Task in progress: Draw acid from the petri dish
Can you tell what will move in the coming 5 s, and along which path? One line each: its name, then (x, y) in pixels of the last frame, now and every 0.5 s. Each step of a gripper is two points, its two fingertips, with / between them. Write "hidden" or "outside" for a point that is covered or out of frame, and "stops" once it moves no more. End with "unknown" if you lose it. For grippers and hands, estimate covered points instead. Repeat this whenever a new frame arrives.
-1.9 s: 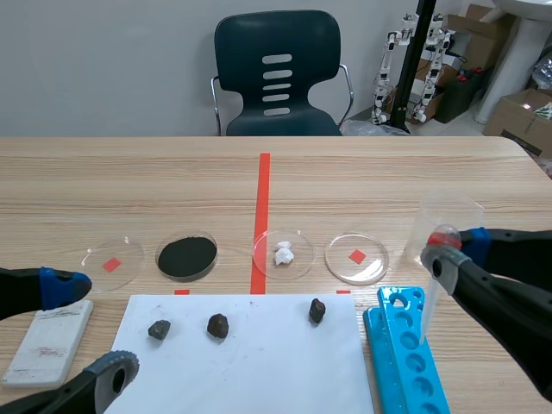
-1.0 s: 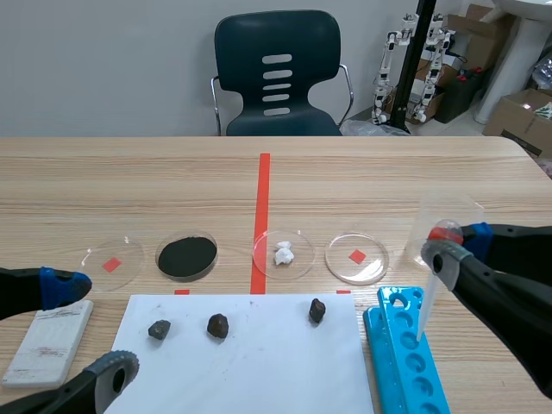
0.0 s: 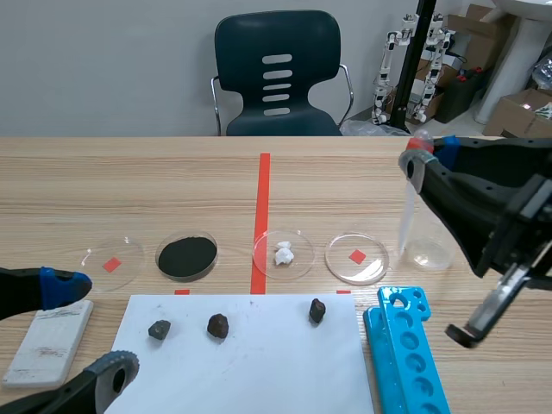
clear plastic dropper with red band: (413, 180) (400, 146) (380, 156) (373, 182) (373, 195) (365, 201) (363, 216) stops
robot's right gripper: (415, 155)/(417, 154) (407, 116)/(408, 115) (381, 140)/(382, 139) (379, 170)/(380, 169) (382, 172)/(383, 172) (371, 177)/(372, 176) (368, 194)/(369, 194) stops

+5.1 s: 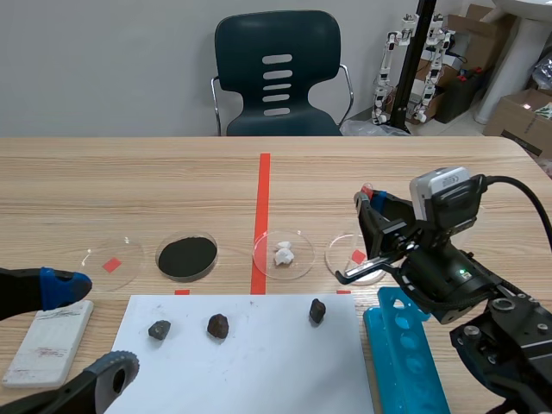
clear plastic dropper with red band: (362, 216) (361, 216) (360, 217) (360, 217) (360, 217) (360, 217) (360, 217) (360, 217) (360, 217) (361, 201) (372, 160)
robot's right gripper: (364, 196)/(368, 195) (363, 197)/(366, 195) (360, 198)/(364, 196) (360, 198)/(364, 196) (361, 197)/(364, 196) (361, 197)/(364, 196) (361, 197)/(364, 196) (361, 197)/(364, 196) (361, 197)/(364, 196) (359, 192)/(362, 191) (379, 122)/(383, 120)

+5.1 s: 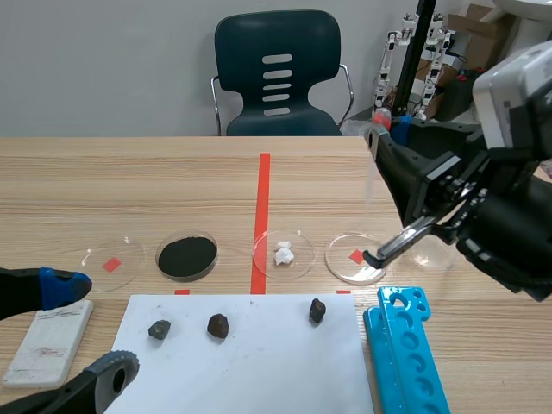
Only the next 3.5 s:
clear plastic dropper with red band: (375, 151) (383, 224) (436, 303) (483, 364) (483, 379) stops
robot's right gripper: (378, 128)/(381, 126) (371, 204)/(375, 200) (440, 283)/(443, 278) (506, 360)/(508, 352) (499, 368)/(501, 360) stops

